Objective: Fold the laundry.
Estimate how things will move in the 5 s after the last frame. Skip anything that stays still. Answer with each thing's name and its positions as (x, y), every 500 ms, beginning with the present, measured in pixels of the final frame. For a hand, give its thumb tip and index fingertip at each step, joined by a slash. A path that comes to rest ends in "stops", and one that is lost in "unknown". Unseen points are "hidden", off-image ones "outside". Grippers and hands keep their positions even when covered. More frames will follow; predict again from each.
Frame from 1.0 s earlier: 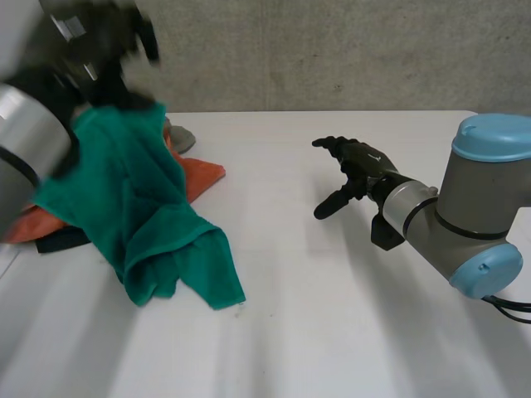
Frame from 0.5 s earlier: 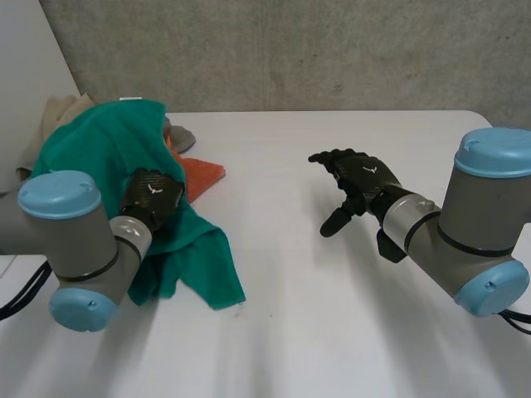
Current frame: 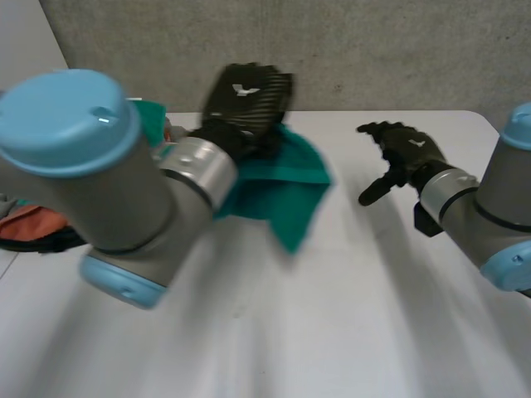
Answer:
green towel: (187, 170) (220, 222) (220, 221) (253, 220) (289, 256) (297, 265) (301, 264) (300, 260) (283, 242) (304, 194) (311, 46)
left robot hand: (275, 149)/(286, 112) (307, 187)/(335, 94) (156, 207)/(187, 141) (155, 139)/(170, 104) (214, 203)/(227, 167) (201, 270)/(224, 212) (217, 287)/(240, 238) (219, 264)/(237, 236) (180, 225)/(193, 197) (110, 142)/(125, 118) (118, 12)/(130, 0)
right robot hand: (362, 201)/(358, 129) (412, 177)/(418, 108) (353, 280)/(334, 205) (359, 290)/(338, 213) (387, 263)/(374, 189) (373, 328)/(344, 254) (350, 354)/(324, 287) (350, 330)/(330, 275) (391, 269)/(373, 232) (505, 164)/(494, 143) outside

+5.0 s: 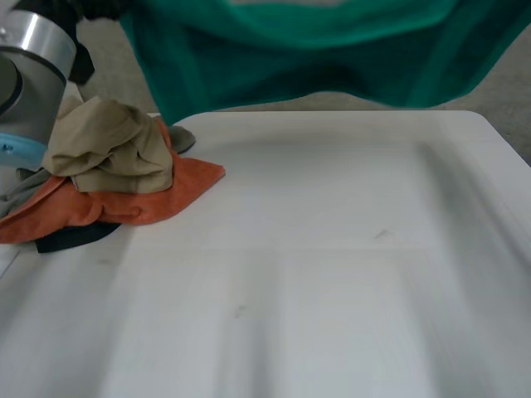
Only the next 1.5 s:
green towel: (311, 46) (313, 104) (315, 163) (317, 222)
left robot hand: (118, 12)/(130, 0) (136, 100)/(150, 84) (154, 187)/(170, 168) (172, 275)/(190, 252)

